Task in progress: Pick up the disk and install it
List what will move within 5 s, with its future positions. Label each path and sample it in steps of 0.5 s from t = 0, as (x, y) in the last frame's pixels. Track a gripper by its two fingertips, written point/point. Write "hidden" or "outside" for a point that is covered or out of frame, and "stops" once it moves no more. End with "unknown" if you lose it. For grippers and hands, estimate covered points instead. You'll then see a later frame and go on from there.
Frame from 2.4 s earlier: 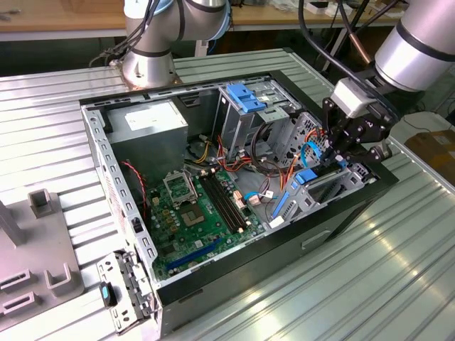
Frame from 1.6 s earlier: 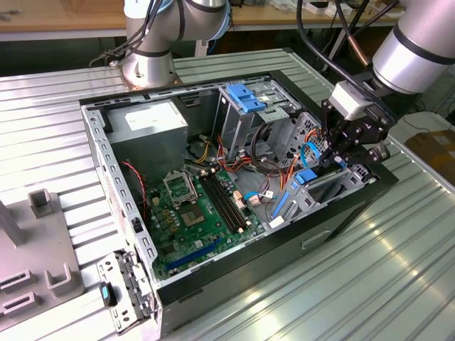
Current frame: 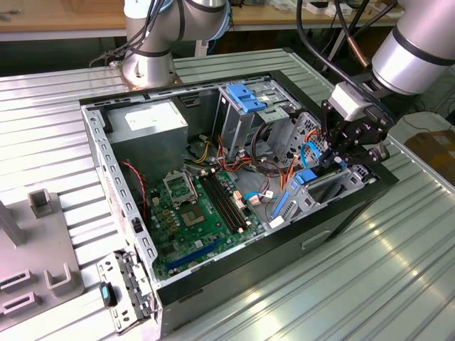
gripper: (327, 160)/(329, 162) (326, 160)/(329, 163) (326, 160)/(328, 163) (326, 161)/(328, 164) (326, 161)/(328, 164) (324, 160)/(329, 165) (320, 153)/(335, 171) (320, 152)/(335, 171) (322, 149)/(338, 168) stops

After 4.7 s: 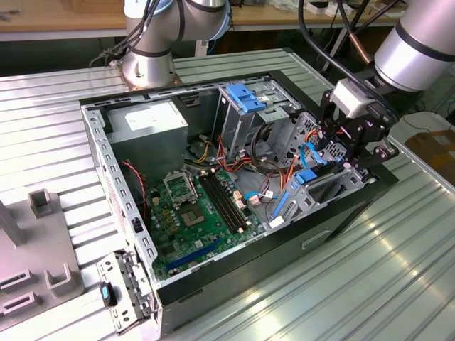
gripper: (322, 149)/(338, 168) (322, 148)/(338, 168) (322, 148)/(338, 168) (322, 148)/(339, 167) (322, 147)/(339, 165) (321, 146)/(338, 164) (321, 146)/(338, 164) (324, 144)/(341, 162) (317, 137)/(335, 154) stops

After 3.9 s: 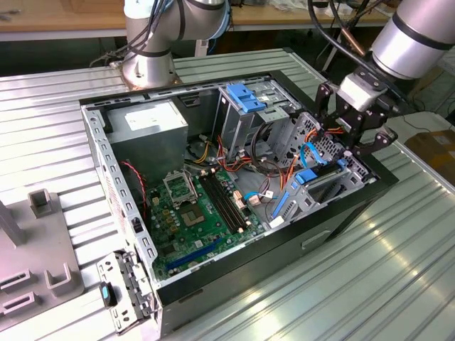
gripper: (320, 141)/(338, 158) (316, 136)/(334, 153) (316, 135)/(335, 152) (317, 134)/(336, 150) (326, 126)/(346, 142) (333, 124)/(353, 139) (332, 126)/(353, 139) (336, 125)/(358, 137) (335, 127)/(357, 137) (339, 125)/(360, 134) (340, 125)/(362, 132)

